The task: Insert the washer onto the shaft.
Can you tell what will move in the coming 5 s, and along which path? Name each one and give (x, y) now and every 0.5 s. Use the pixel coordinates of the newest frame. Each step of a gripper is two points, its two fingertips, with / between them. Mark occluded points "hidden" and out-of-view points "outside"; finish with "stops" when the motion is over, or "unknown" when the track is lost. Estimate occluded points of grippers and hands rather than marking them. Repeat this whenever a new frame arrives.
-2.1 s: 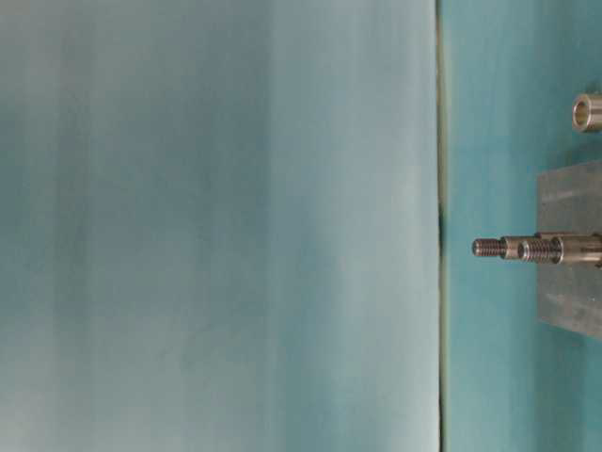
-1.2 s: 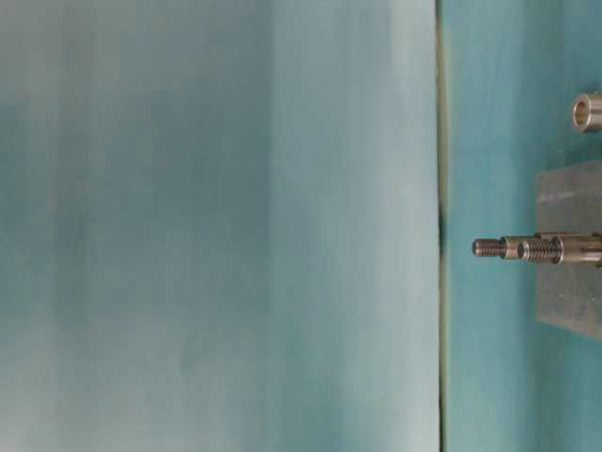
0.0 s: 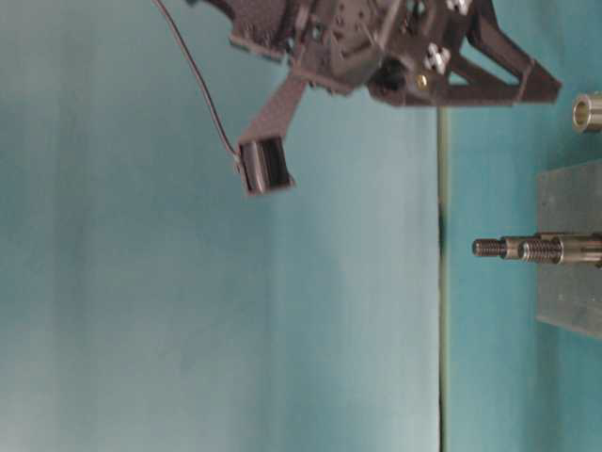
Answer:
brass sleeve washer: (590, 112) (590, 112) (590, 112) (590, 112) (588, 113) (528, 141) (449, 198) (446, 236) (476, 245) (500, 245) (529, 248)
robot's right gripper: (559, 96)/(507, 102) (590, 117)/(534, 119) outside/(553, 125) outside/(569, 119) outside/(585, 120) (529, 148)/(511, 147) (427, 221)/(415, 216) (457, 247)/(442, 244) (479, 255)/(462, 251) (500, 247)/(482, 244) (538, 255)/(496, 246)

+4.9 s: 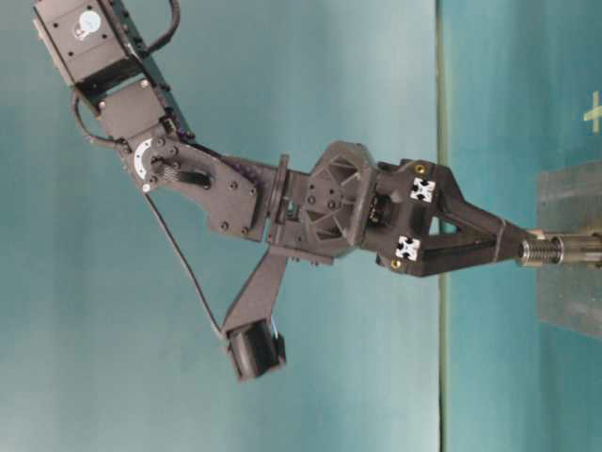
brass sleeve washer: hidden hidden hidden hidden hidden hidden hidden (559, 110) (542, 153) (517, 221) (514, 245)
robot's right gripper: (532, 251)/(487, 240) (533, 259)/(496, 250) (521, 223)/(487, 214) (599, 102)/(545, 108) outside outside outside outside (474, 196)/(456, 194) (500, 260)/(477, 257) (533, 252)/(507, 249)

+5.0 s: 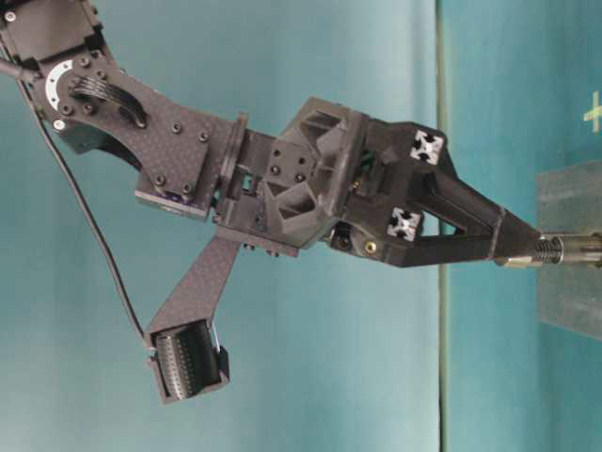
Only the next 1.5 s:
brass sleeve washer: (514, 245) (526, 248) hidden hidden
robot's right gripper: (532, 252)/(506, 249) (551, 251)/(523, 249) (573, 242)/(515, 238) outside/(552, 259)

